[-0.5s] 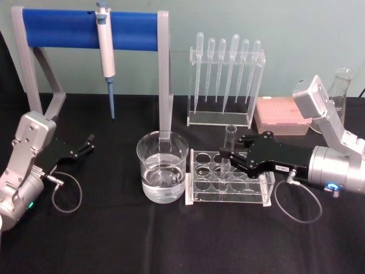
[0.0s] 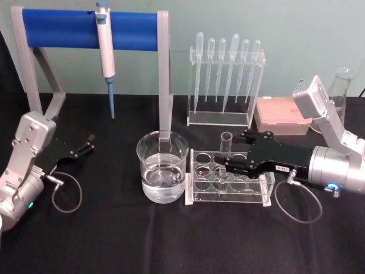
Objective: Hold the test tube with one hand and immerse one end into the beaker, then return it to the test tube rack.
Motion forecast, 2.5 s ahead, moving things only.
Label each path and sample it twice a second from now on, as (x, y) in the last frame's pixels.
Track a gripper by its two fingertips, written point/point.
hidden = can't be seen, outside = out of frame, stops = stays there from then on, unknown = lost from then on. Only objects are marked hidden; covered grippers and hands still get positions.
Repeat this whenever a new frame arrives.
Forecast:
clear glass test tube: (225, 162) (216, 163) stops
robot's right gripper: (219, 160)/(230, 142) (220, 129)/(241, 102) (246, 98)/(276, 83) (267, 99)/(303, 88) (268, 106)/(304, 96) (268, 105)/(304, 95)

